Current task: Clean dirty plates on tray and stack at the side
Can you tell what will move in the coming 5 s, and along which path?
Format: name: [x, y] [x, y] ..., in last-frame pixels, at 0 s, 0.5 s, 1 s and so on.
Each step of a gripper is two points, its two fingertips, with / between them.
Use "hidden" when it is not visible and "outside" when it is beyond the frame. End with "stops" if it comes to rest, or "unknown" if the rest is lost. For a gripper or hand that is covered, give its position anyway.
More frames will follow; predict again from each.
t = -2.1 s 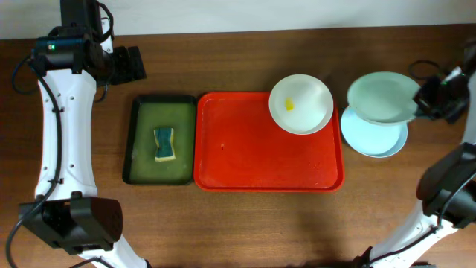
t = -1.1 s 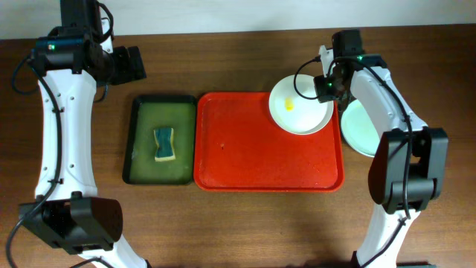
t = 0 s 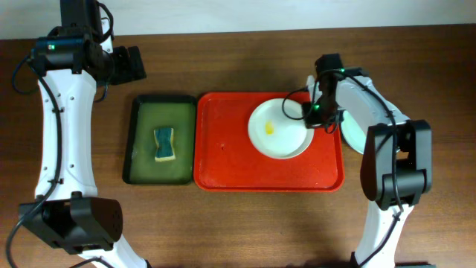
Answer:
white plate: [280, 129] [264, 145] [264, 145] [265, 144] [265, 144] [265, 144] [258, 146] [251, 149] [249, 148] [248, 143] [245, 140]
green and yellow sponge: [164, 144] [164, 144] [164, 144] [164, 144] [164, 144] [164, 144] [159, 135] [154, 125] [147, 127] [186, 129] [227, 133]
robot's left gripper: [98, 77]/[138, 67] [98, 78]/[138, 67] [98, 77]/[138, 67] [163, 115]/[187, 111] [160, 144]/[171, 141] [158, 144]/[168, 142] [150, 115]/[150, 115] [149, 115]/[149, 115] [149, 115]/[149, 115] [190, 120]/[190, 120] [233, 129]/[233, 129]
robot's right gripper: [313, 125]/[313, 125] [307, 109]/[323, 112] [296, 148]/[297, 148] [295, 149]/[296, 149] [295, 149]/[296, 149] [295, 149]/[296, 149] [295, 150]/[297, 150] [281, 154]/[281, 155] [280, 152]/[280, 152] [279, 150]/[279, 150] [273, 151]/[273, 151]

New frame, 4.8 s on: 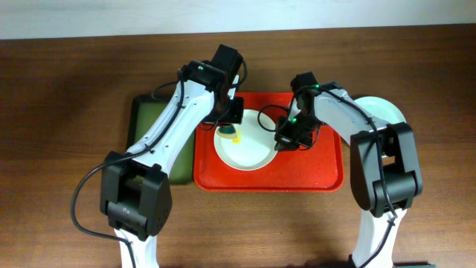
white plate: [246, 139] [242, 142] [244, 143] [245, 143] [247, 144] [248, 144] [247, 145] [247, 145] [246, 145] [246, 145] [228, 134]
green and yellow sponge: [227, 130] [227, 138] [228, 138] [226, 136] [224, 135] [222, 133] [221, 130] [220, 127] [196, 137] [159, 152] [158, 150]
robot's left gripper: [231, 119]/[231, 119] [231, 131]/[231, 131] [232, 134]/[232, 134] [230, 138]/[230, 138] [236, 132]/[236, 132] [226, 125]/[226, 125] [243, 141]/[243, 141] [230, 143]/[230, 143] [168, 114]/[168, 114] [139, 105]/[168, 98] [57, 113]/[93, 91]

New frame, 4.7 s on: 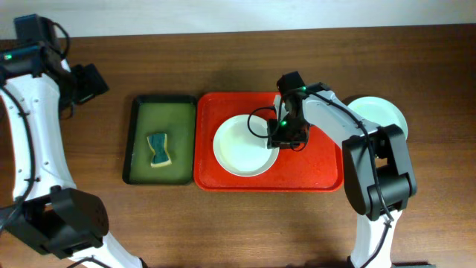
white plate: [246, 145] [212, 124] [178, 100] [164, 46] [171, 69] [243, 91] [324, 112] [385, 127] [381, 130] [375, 128] [372, 125]
robot's left gripper: [68, 109]/[105, 88] [57, 113]/[93, 91] stops
robot's right gripper: [269, 147]/[278, 147] [282, 139]/[283, 140] [212, 100]/[212, 100] [187, 38]/[187, 38] [193, 61]/[194, 61] [238, 89]/[238, 89] [410, 135]/[410, 135] [420, 139]/[421, 139] [403, 136]/[425, 153] [403, 159]/[403, 159] [383, 142]/[406, 156]

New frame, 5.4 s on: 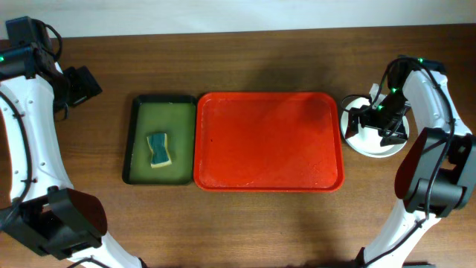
robot's left gripper: [56, 114]/[93, 92] [56, 114]/[93, 92] [56, 114]/[93, 92] [56, 114]/[93, 92] [56, 114]/[93, 92] [56, 114]/[93, 92] [56, 114]/[93, 92] [76, 94]/[119, 75] [41, 144]/[95, 121] [46, 175]/[98, 153] [104, 151]/[140, 146]
robot's right gripper: [346, 137]/[379, 145] [352, 129]/[387, 135] [385, 155]/[446, 145] [325, 162]/[371, 146] [337, 162]/[378, 159] stops

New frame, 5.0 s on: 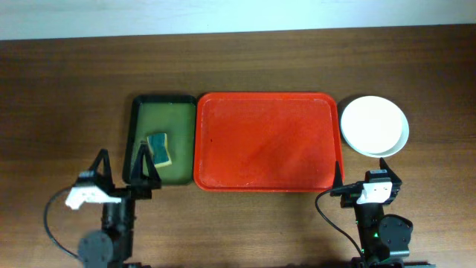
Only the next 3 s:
robot's left gripper: [104, 151]/[140, 146] [108, 177]/[142, 164] [115, 172]/[155, 167] stops

